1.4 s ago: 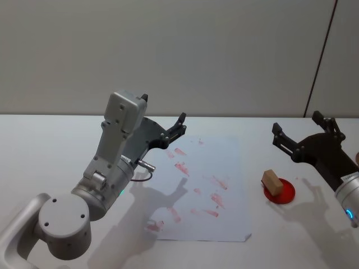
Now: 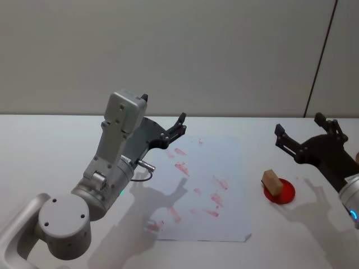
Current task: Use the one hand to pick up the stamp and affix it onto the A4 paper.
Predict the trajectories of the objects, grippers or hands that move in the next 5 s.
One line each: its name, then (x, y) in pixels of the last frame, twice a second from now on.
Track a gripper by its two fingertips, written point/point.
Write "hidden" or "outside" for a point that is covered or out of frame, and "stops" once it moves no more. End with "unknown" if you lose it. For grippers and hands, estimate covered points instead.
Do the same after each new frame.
wooden block stamp: (272, 183) (272, 183) (272, 183) (272, 183) (272, 183) (272, 183) (275, 182) (277, 182) (275, 170) (251, 145) (221, 151)
robot's right gripper: (277, 131)/(314, 120) (285, 150)/(320, 140) (276, 168)/(308, 154) (268, 179)/(299, 166) (260, 183)/(292, 170) (259, 186)/(290, 174) (263, 185)/(285, 177) (270, 183)/(278, 180) (269, 175)/(276, 172) (244, 143)/(252, 140) (213, 153)/(219, 150)

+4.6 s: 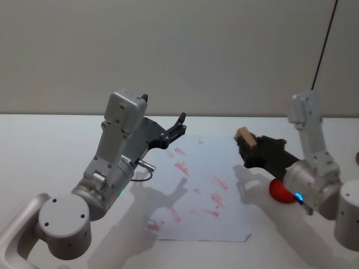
wooden block stamp: (246, 140) (215, 154) (209, 170) (211, 174) (212, 179) (211, 162) (227, 137) (270, 148) (289, 157) (292, 169) (286, 173)
robot's right gripper: (238, 142)/(245, 139) (208, 157)/(215, 154) (204, 174)/(210, 169) (206, 183)/(212, 178) (208, 187)/(214, 183) (204, 170)/(210, 166) (221, 139)/(228, 136) (263, 152)/(271, 149) (282, 160)/(290, 157) (285, 172)/(292, 169) (278, 176)/(286, 173)

